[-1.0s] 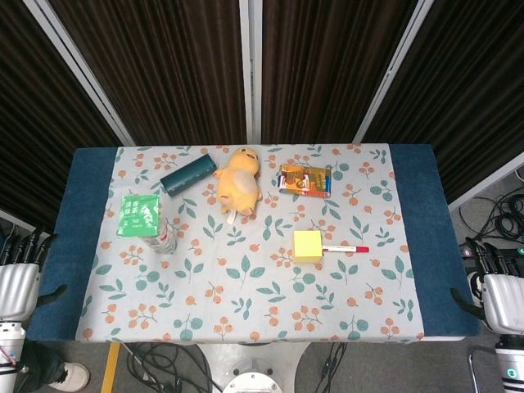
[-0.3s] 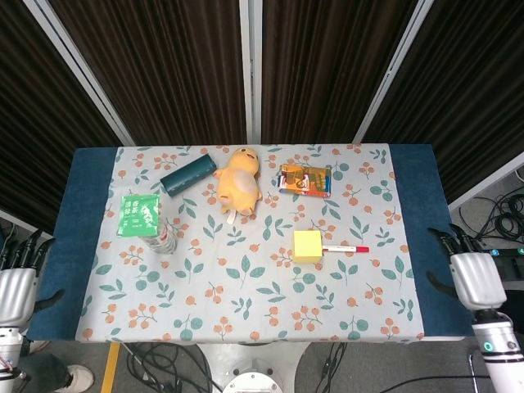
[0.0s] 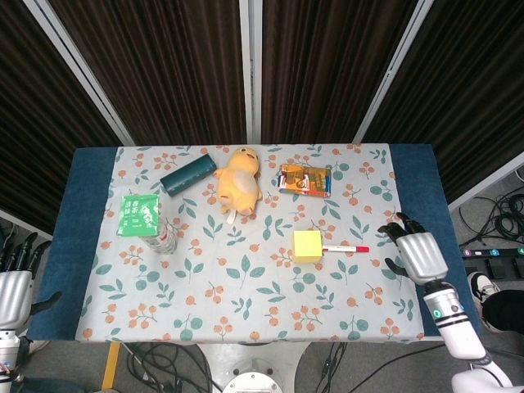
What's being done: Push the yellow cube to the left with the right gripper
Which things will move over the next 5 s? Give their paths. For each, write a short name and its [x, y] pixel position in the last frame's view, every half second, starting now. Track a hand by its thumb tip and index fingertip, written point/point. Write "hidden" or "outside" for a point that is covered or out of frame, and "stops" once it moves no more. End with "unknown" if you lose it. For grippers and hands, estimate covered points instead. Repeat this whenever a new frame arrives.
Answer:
yellow cube: [307, 246] [307, 246] [307, 246] [307, 246] [307, 246] [307, 246] [296, 248] [270, 251] [239, 254] [210, 258] [197, 262]
white marker with red cap: [346, 249] [346, 249] [346, 249] [346, 248] [346, 246] [349, 244] [336, 246] [309, 248] [277, 251] [247, 253] [252, 253]
right robot hand: [386, 259]/[378, 230] [356, 258]/[352, 241] [353, 257]/[350, 244] [352, 254]/[349, 242] [351, 251]/[349, 242] [358, 249]/[356, 240] [345, 250]/[342, 241] [316, 251]/[312, 243] [287, 254]/[282, 245] [259, 255]/[253, 246] [262, 255]/[257, 246]

